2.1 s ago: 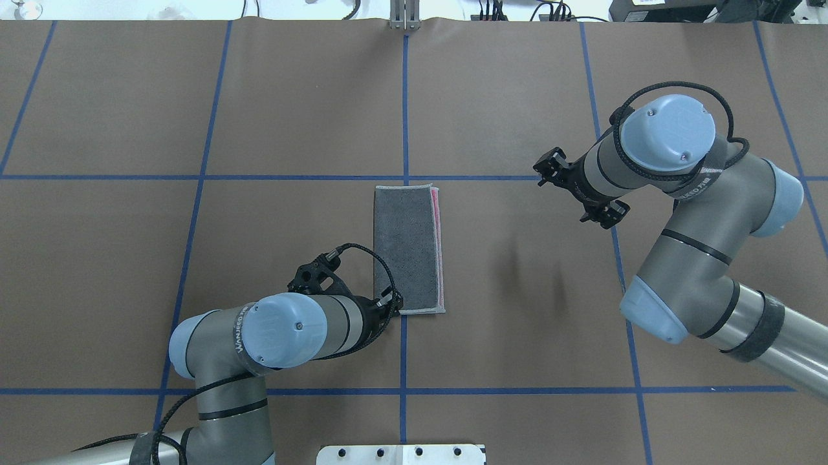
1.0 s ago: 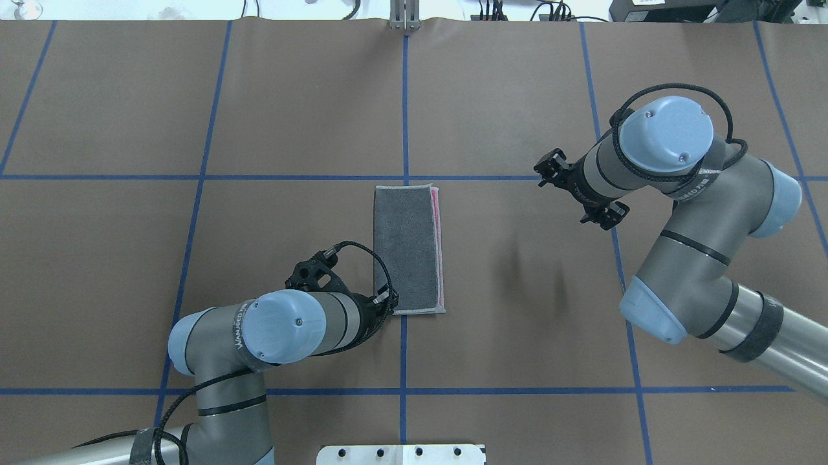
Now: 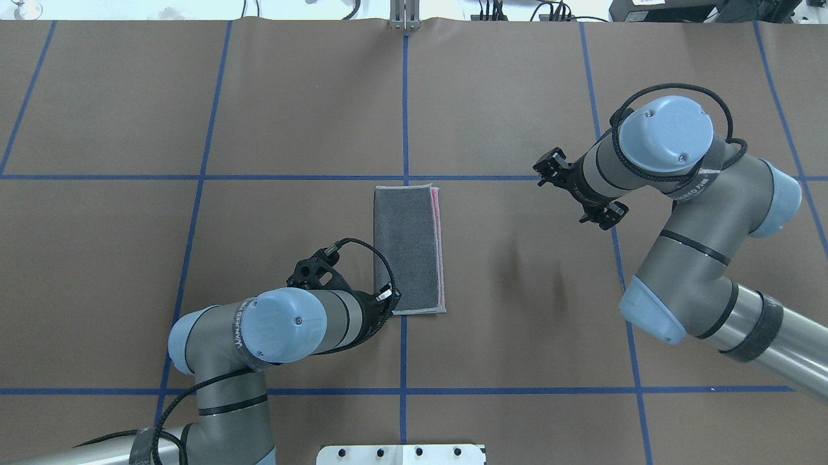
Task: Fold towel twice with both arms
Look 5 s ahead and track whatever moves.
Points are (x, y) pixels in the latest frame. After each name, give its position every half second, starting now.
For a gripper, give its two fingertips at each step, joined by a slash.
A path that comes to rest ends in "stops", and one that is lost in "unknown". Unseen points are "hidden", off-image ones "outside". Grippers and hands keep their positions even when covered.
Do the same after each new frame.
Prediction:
grey and pink towel: (409, 249) (409, 246) (412, 231) (409, 218) stops
robot's left gripper: (389, 312)/(389, 312) (398, 284)/(398, 284) (409, 221)/(409, 221) (398, 186)/(398, 186) (394, 183)/(394, 183) (382, 182)/(393, 168) (367, 194)/(396, 157) (376, 200)/(404, 163) (388, 202)/(417, 164) (398, 200)/(427, 164) (393, 203)/(422, 168)
robot's right gripper: (544, 183)/(582, 216) (547, 185)/(585, 218) (549, 187)/(587, 219) (550, 188)/(587, 220) (549, 190)/(587, 221) (546, 190)/(584, 222) (539, 190)/(577, 222) (541, 189)/(579, 220) (547, 189)/(586, 220) (560, 191)/(599, 221) (564, 192)/(602, 222)

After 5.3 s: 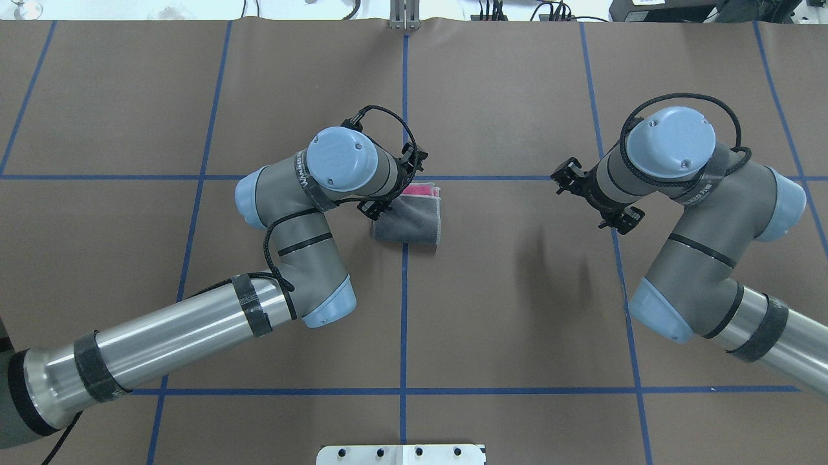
robot's left gripper: (390, 205)/(418, 169) (375, 211)/(403, 176) (366, 214)/(395, 177) (379, 217)/(408, 181) (374, 224)/(403, 188) (372, 226)/(401, 191) (369, 230)/(397, 194) (369, 236)/(398, 200) (376, 247)/(404, 211) (358, 262)/(387, 225) (334, 270)/(366, 232)
robot's right gripper: (563, 192)/(601, 222) (562, 191)/(600, 221) (559, 189)/(597, 220) (559, 190)/(598, 221) (560, 190)/(598, 221) (561, 191)/(599, 222) (561, 191)/(599, 222) (561, 191)/(599, 222) (563, 190)/(601, 220) (560, 188)/(599, 218) (513, 172)/(551, 203)

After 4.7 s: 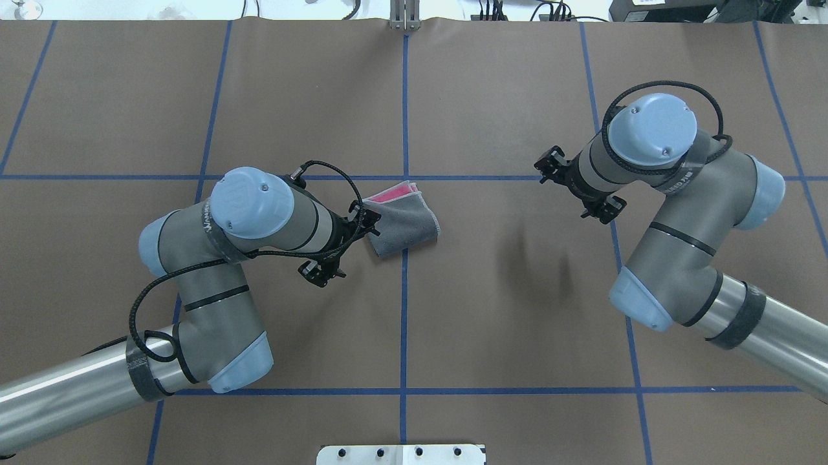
robot's left gripper: (345, 271)/(376, 233) (316, 271)/(350, 235) (295, 276)/(332, 241) stops
robot's right gripper: (545, 181)/(583, 212) (484, 167)/(521, 197) (427, 155)/(465, 181) (413, 168)/(450, 182) (401, 173)/(432, 185) (398, 175)/(424, 187) (403, 174)/(427, 187) (402, 180)/(424, 191) (404, 183)/(420, 191) (407, 184)/(419, 190) (416, 188)/(416, 188)

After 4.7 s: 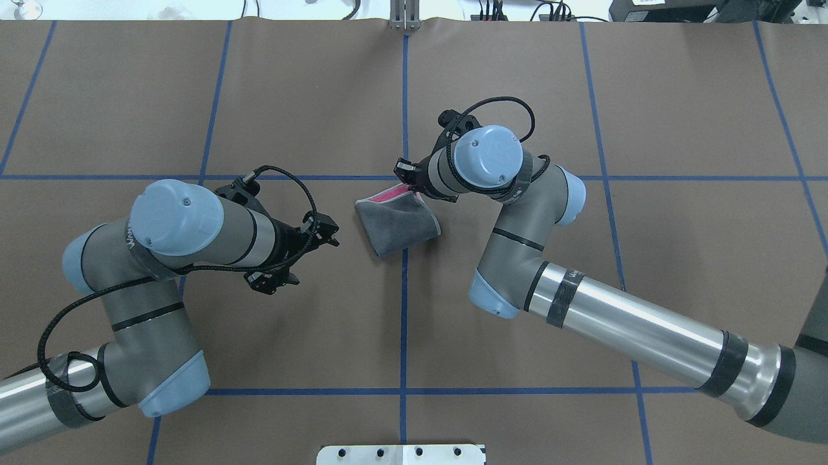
robot's left gripper: (298, 279)/(335, 244) (300, 278)/(337, 243) (300, 278)/(337, 243) (299, 279)/(336, 244) (299, 279)/(335, 244) (299, 279)/(335, 244) (295, 263)/(331, 227) (242, 214)/(282, 179) (114, 187)/(162, 169) outside/(34, 196) outside
robot's right gripper: (410, 185)/(416, 188) (415, 187)/(416, 187) (413, 181)/(413, 181) (412, 175)/(412, 175) (410, 172)/(410, 172) (401, 165)/(415, 172) (398, 144)/(437, 163) (465, 134)/(507, 154) (589, 131)/(637, 143) (732, 146)/(782, 147) outside

